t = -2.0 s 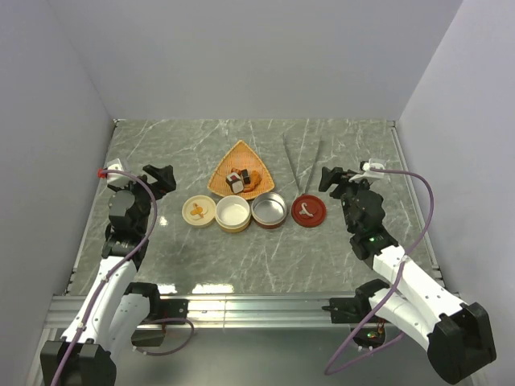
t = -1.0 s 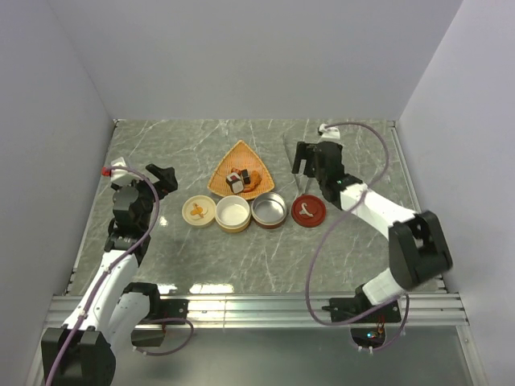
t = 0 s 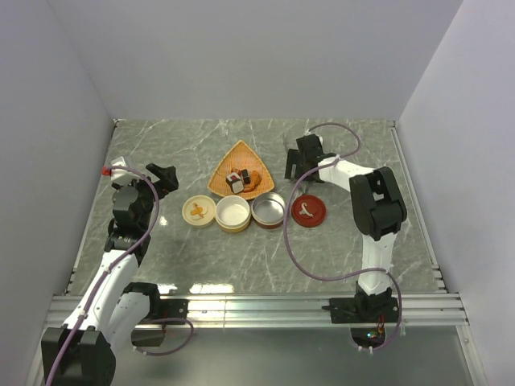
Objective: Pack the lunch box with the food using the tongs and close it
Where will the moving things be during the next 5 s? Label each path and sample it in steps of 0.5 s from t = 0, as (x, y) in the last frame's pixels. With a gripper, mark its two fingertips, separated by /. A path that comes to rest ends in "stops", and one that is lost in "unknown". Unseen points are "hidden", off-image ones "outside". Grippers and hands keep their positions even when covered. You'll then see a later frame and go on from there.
metal tongs: (303, 166) (303, 166) (304, 169) (306, 162) (279, 174) (274, 185) (275, 192) (272, 190) (271, 185) (277, 182) (291, 217)
orange fried chicken wing: (253, 181) (253, 181) (253, 181) (253, 181) (253, 181) (253, 181) (254, 181) (255, 180) (257, 173) (259, 169) (270, 200)
robot's right gripper: (290, 177)/(312, 179) (292, 172)/(310, 175) (300, 177)/(310, 179) (301, 169)/(313, 170) (279, 185)/(289, 183) (274, 197)/(284, 196) (275, 202)/(285, 200) (272, 200)/(280, 199) (274, 195)/(281, 193) (278, 192)/(286, 191) (293, 228)/(301, 226)

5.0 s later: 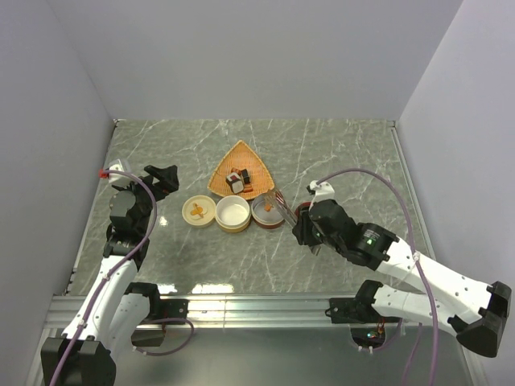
metal tongs: (292, 220) (293, 222) (292, 220) (285, 213) (268, 195) (265, 189) (262, 188) (263, 189) (265, 191) (263, 213) (262, 219)
sushi roll with yellow centre: (245, 177) (245, 177) (245, 177) (245, 177) (245, 177) (245, 177) (245, 177) (249, 174) (249, 173) (241, 196) (235, 206)
robot's right gripper: (294, 230)/(302, 228) (296, 232)/(304, 230) (291, 230)/(302, 228) (286, 224)/(298, 222) (267, 204)/(279, 201) (264, 200)/(274, 197) (263, 198)/(273, 195) (265, 200)/(272, 198) (266, 196)/(272, 194) (265, 227)/(272, 224) (262, 231)/(272, 227)

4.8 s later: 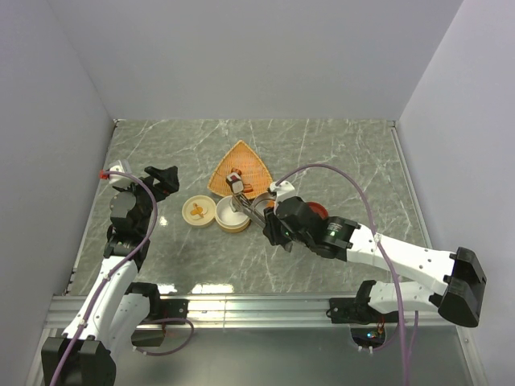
metal tongs: (262, 220) (261, 217) (258, 202) (256, 196) (255, 199) (257, 197) (274, 208) (284, 218) (286, 223) (284, 218) (263, 198)
sushi roll with yellow centre: (238, 203) (227, 211) stops
sushi roll with pale centre: (237, 187) (237, 187) (237, 187) (237, 187) (238, 186) (242, 180) (256, 185) (264, 196) (263, 207) (262, 211) (262, 211)
robot's right gripper: (264, 231)/(271, 227) (262, 229)/(273, 224) (261, 208)/(272, 204) (257, 205)/(268, 201) (257, 210)/(267, 206) (261, 206)/(268, 203) (276, 211)/(284, 208) (288, 231)/(296, 229) (285, 233)/(296, 230) (283, 229)/(295, 225) (263, 209)/(275, 204)

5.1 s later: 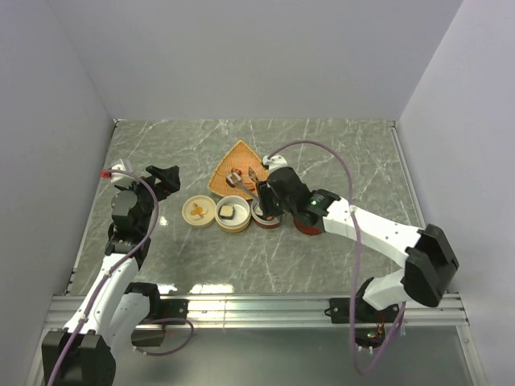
metal tongs: (257, 192) (253, 190) (253, 191) (255, 184) (263, 202) (267, 218) (268, 224) (267, 224) (267, 223) (264, 203) (258, 187)
sushi roll with red centre: (233, 179) (234, 179) (235, 177) (237, 167) (242, 181) (244, 197) (242, 207) (240, 211) (239, 213) stops
robot's right gripper: (261, 205)/(272, 201) (253, 201)/(264, 196) (255, 200)/(261, 197) (257, 193)/(263, 191) (265, 210)/(271, 207) (272, 229)/(279, 225) (272, 235)/(278, 232) (270, 237)/(280, 232) (271, 236)/(281, 230) (264, 206)/(275, 201) (259, 196)/(270, 192)

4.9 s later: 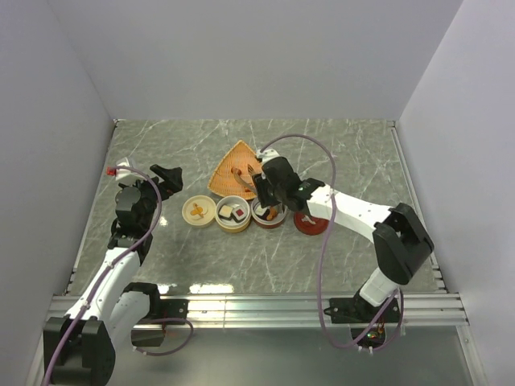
metal tongs: (258, 187) (257, 184) (260, 181) (278, 195) (287, 219) (287, 222) (281, 213) (267, 192) (257, 187) (258, 190) (262, 186)
small red sausage: (236, 171) (237, 169) (241, 164) (259, 169) (268, 194) (268, 200) (264, 202) stops
robot's right gripper: (260, 198)/(271, 193) (257, 191)/(264, 188) (261, 189)/(264, 188) (279, 202)/(283, 200) (291, 228)/(295, 226) (288, 232)/(298, 230) (286, 229)/(298, 225) (267, 198)/(278, 194) (258, 194)/(268, 189) (262, 197)/(272, 192) (267, 198)/(274, 195)

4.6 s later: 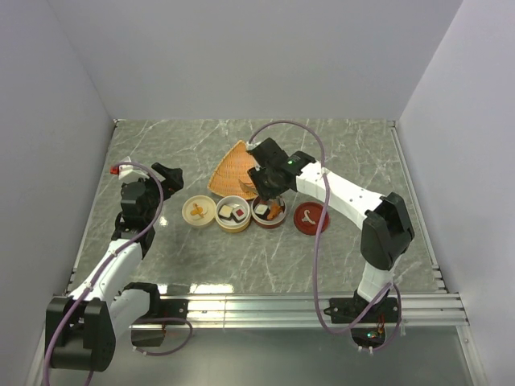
metal tongs: (258, 191) (263, 184) (268, 177) (263, 189) (255, 206) (248, 221) (247, 216) (249, 208) (281, 172) (291, 172) (295, 173)
striped bacon piece: (249, 187) (253, 176) (256, 164) (248, 176) (238, 194) (229, 210) (231, 208) stops
robot's right gripper: (263, 198)/(273, 192) (268, 198)/(274, 195) (272, 185)/(278, 182) (260, 215)/(266, 211) (254, 225)/(260, 221) (253, 228)/(258, 224) (251, 229)/(260, 222) (249, 217)/(259, 210) (279, 181)/(290, 178) (289, 182)/(299, 180) (294, 188)/(304, 186)

